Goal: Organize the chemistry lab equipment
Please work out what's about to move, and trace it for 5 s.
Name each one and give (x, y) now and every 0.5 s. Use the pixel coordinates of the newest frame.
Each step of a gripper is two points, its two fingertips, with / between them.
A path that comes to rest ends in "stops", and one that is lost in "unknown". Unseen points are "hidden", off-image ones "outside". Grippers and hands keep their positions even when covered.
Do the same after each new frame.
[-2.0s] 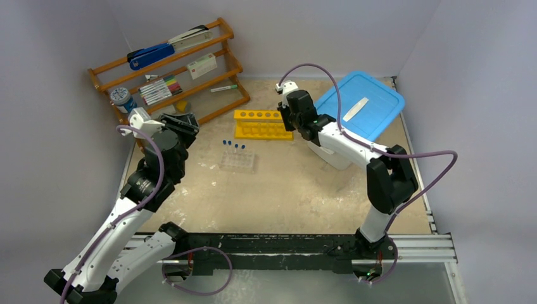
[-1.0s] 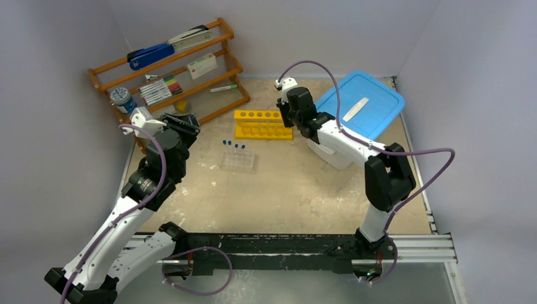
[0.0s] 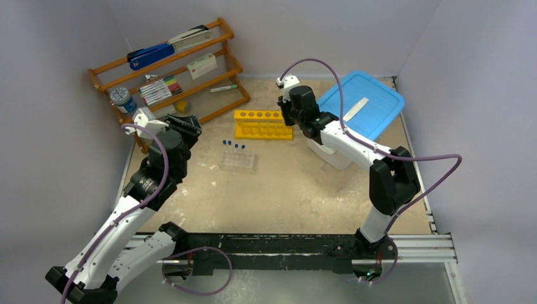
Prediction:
robot's left gripper: (188, 122)/(194, 115) (189, 122)/(195, 115) (189, 122)/(195, 115) (189, 122)/(195, 115) (191, 126)/(197, 119) (198, 126)/(206, 120) (197, 126)/(204, 120) (204, 130)/(209, 124) stops

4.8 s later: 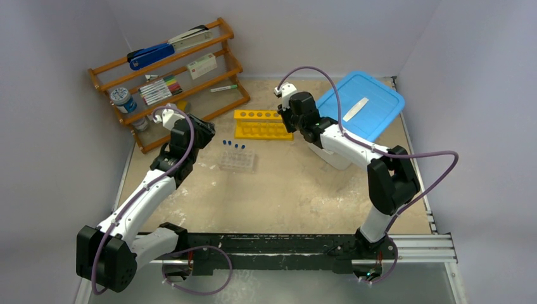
robot's left gripper: (206, 129)/(211, 124) (206, 130)/(211, 125) (207, 130)/(212, 125) (207, 130)/(212, 125) (207, 129)/(212, 124) (207, 130)/(212, 125) (228, 107)/(232, 104) (314, 113)/(319, 112) (315, 113)/(321, 113) (335, 115)/(340, 115) (326, 122)/(331, 122)
robot's right gripper: (285, 120)/(286, 119) (285, 119)/(287, 118) (284, 117)/(286, 115) (283, 117)/(285, 116) (279, 128)/(288, 122) (281, 109)/(292, 103) (299, 99)/(310, 96) (361, 108)/(361, 108) (349, 121)/(349, 121) (402, 87)/(411, 92) (399, 88)/(409, 92)

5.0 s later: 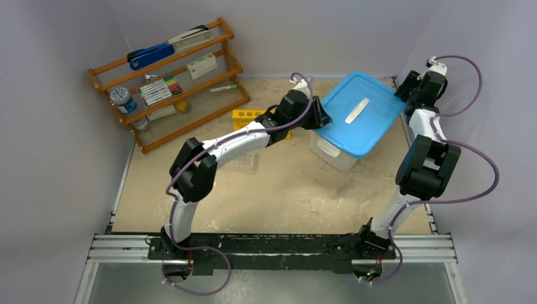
white storage box with blue lid: (356, 120) (347, 122) (343, 123) (342, 124) (341, 124) (341, 124) (341, 124) (344, 123) (350, 121) stops
robot's left gripper: (324, 121)/(329, 120) (305, 109)/(310, 107) (306, 103)/(311, 101) (290, 109)/(303, 107) (273, 128)/(283, 120) (284, 125)/(291, 116) (288, 129)/(294, 120) (296, 128)/(303, 119) (297, 124)/(311, 118) (300, 123)/(313, 118) (309, 127)/(316, 121)
robot's right gripper: (399, 88)/(409, 93) (395, 100)/(405, 105) (387, 117)/(396, 121) (388, 122)/(398, 126) (385, 119)/(396, 123) stops

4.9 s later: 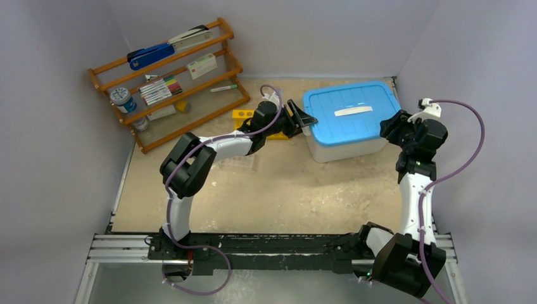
white storage box with blue lid: (352, 121) (357, 123) (357, 123) (355, 124) (351, 124) (343, 127) (333, 137) (331, 139) stops
robot's left gripper: (308, 128)/(316, 121) (308, 120)/(312, 118) (307, 118)/(315, 117) (309, 118)/(320, 116) (304, 114)/(313, 115) (293, 114)/(300, 115) (281, 125)/(288, 127) (273, 127)/(291, 133) (278, 132)/(296, 138) stops
robot's right gripper: (382, 121)/(394, 125) (382, 121)/(394, 125) (382, 121)/(394, 125) (382, 122)/(393, 125) (382, 121)/(393, 125) (388, 104)/(403, 110) (398, 97)/(414, 105) (376, 126)/(389, 135) (369, 132)/(380, 138) (378, 132)/(383, 134) (373, 131)/(382, 134)

